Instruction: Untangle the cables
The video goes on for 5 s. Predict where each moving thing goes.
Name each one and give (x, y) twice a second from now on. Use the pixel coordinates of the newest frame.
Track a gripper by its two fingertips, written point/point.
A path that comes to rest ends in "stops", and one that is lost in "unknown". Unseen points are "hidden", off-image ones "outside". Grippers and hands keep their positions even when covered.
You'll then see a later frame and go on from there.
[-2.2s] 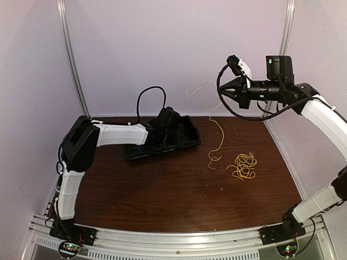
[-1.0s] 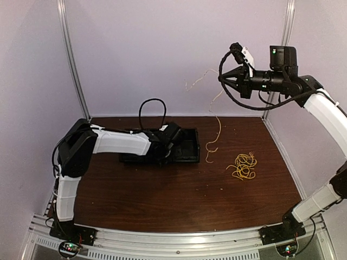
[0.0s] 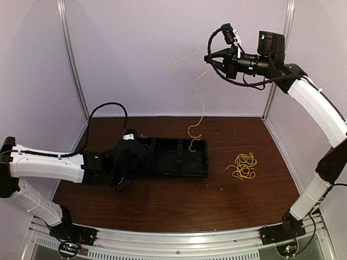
yellow cable: (193, 95) (192, 123) (191, 144) (187, 151) (187, 151) (191, 152) (195, 155) (193, 156) (191, 158) stops
robot's left gripper: (140, 159)/(155, 156) (125, 155)/(139, 151) (122, 158)/(136, 154) (128, 161)/(144, 159) (133, 158)/(148, 155) (130, 157)/(145, 153) (129, 157)/(144, 153) (132, 159)/(146, 156) (131, 159)/(145, 156) (131, 161)/(145, 157) (130, 162)/(144, 159)
robot's right gripper: (205, 59)/(205, 59) (198, 102)/(198, 102) (198, 137)/(198, 137) (192, 154)/(192, 153) (192, 156)/(192, 156) (192, 163)/(192, 163) (194, 152)/(198, 145) (181, 145)/(185, 138) (176, 147)/(180, 139) (172, 156)/(176, 149) (174, 151)/(174, 151)

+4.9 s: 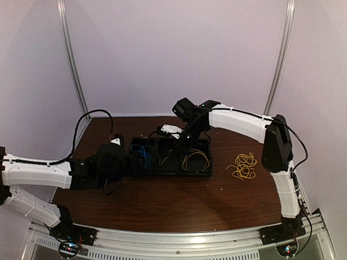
yellow cable: (190, 159) (191, 146) (197, 150) (202, 154) (200, 160) (200, 161) (199, 161) (199, 159) stops
robot's left gripper: (130, 162)/(144, 159) (131, 165)/(146, 162) (136, 165)/(151, 163) (139, 167)/(154, 165) (143, 166)/(156, 164) (158, 157)/(170, 161) (155, 153)/(168, 157) (158, 150)/(170, 155) (180, 160)/(191, 170) (185, 144)/(197, 153) (187, 141)/(194, 146)
robot's right gripper: (174, 154)/(174, 154) (189, 128)/(189, 128) (209, 138)/(209, 138) (205, 142)/(205, 142) (197, 155)/(197, 154) (196, 158)/(196, 158) (197, 150)/(200, 146) (196, 149)/(201, 142) (196, 141)/(199, 138) stops

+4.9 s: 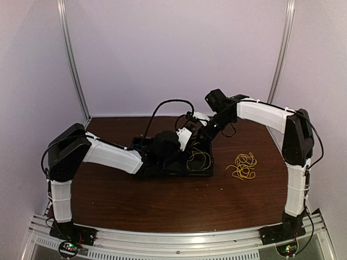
blue cable: (144, 155) (144, 155) (144, 155) hidden hidden (150, 144) hidden hidden hidden hidden hidden
yellow cable: (244, 170) (244, 170) (244, 170) (244, 170) (244, 170) (244, 170) (244, 170) (244, 170) (244, 170) (243, 165) (244, 151)
robot's left gripper: (186, 141)/(193, 146) (193, 144)/(195, 146) (193, 148)/(193, 148) (204, 149)/(204, 149) (205, 161)/(205, 161) (195, 157)/(205, 161) (193, 137)/(206, 141) (175, 141)/(188, 146) (161, 149)/(174, 154) (165, 148)/(177, 152) (211, 141)/(222, 152)
robot's right gripper: (197, 142)/(198, 141) (197, 141)/(198, 140) (204, 129)/(208, 127) (220, 114)/(224, 111) (225, 124)/(229, 121) (237, 132)/(241, 128) (248, 153)/(251, 150) (245, 170)/(247, 167) (237, 178)/(240, 174) (239, 165)/(239, 165) (249, 109)/(249, 109)

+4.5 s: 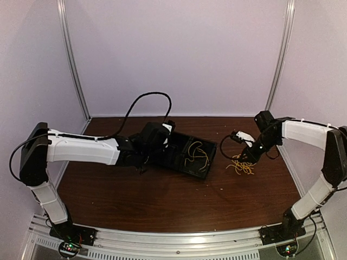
yellow cable: (243, 165) (244, 150) (245, 135) (245, 122) (244, 124) (241, 127) (239, 127) (229, 127) (224, 120) (212, 127) (206, 141)
robot's left gripper: (167, 148)/(179, 152) (213, 139)/(224, 150) (232, 137)/(243, 147) (237, 140)/(242, 144) (239, 139)/(244, 143) (242, 142)/(243, 143) (237, 152)/(237, 152) (215, 176)/(215, 176) (211, 162)/(211, 162) (204, 140)/(204, 140) (206, 150)/(207, 150)
robot's right gripper: (239, 161)/(239, 161) (249, 109)/(249, 109) (248, 112)/(248, 112) (248, 110)/(248, 110) (247, 111)/(247, 111) (245, 111)/(245, 111) (247, 101)/(247, 101) (246, 74)/(246, 74) (241, 67)/(241, 67) (214, 109)/(214, 109) (206, 134)/(206, 134)

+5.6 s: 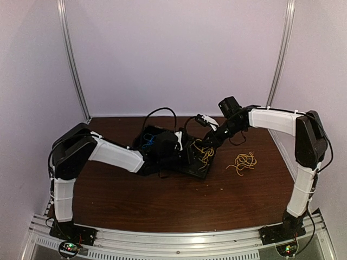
yellow cable: (205, 152) (203, 157) stops
yellow cable: (243, 162) (243, 162) (243, 162) (243, 162) (243, 162) (243, 162) (243, 162) (244, 158) (238, 149) (232, 134) (251, 84)
yellow cable: (245, 163) (245, 163) (245, 163) (245, 163) (245, 163) (245, 163) (246, 163) (247, 164) (229, 177) (215, 181) (219, 183)
robot's left gripper: (194, 155)/(200, 154) (176, 151)/(183, 150) (164, 144)/(173, 143) (160, 144)/(171, 145) (164, 145)/(174, 147) (163, 147)/(173, 149) (163, 147)/(173, 149) (164, 149)/(174, 150) (192, 144)/(200, 153) (219, 145)/(227, 157) (235, 167)/(239, 174)
robot's right gripper: (202, 145)/(202, 145) (199, 151)/(200, 151) (200, 154)/(202, 152) (216, 139)/(219, 135) (234, 162)/(236, 157) (230, 167)/(232, 162) (232, 167)/(233, 162) (234, 165)/(234, 165) (243, 97)/(243, 97) (239, 88)/(239, 88) (259, 39)/(258, 39)

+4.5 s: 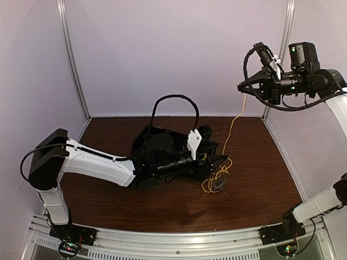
yellow cable: (230, 138) (250, 87) (274, 47) (260, 82) (235, 106) (216, 127) (210, 135) (205, 128) (199, 131) (199, 140) (199, 148)
yellow cable: (215, 180) (219, 183) (222, 185) stops
robot's left gripper: (219, 145)/(227, 157) (235, 167)/(239, 174) (219, 187)/(222, 192) (209, 170)/(216, 180) (190, 164)/(199, 173) (164, 159)/(175, 166) (152, 157)/(164, 162) (152, 159)/(164, 164) stops
robot's right gripper: (239, 88)/(239, 88) (259, 39)/(258, 39) outside (260, 43)/(260, 43) (241, 70)/(241, 70) (216, 90)/(216, 90) (206, 105)/(206, 105) (206, 82)/(206, 82) (198, 94)/(198, 94) (195, 112)/(195, 112) (193, 127)/(193, 127)

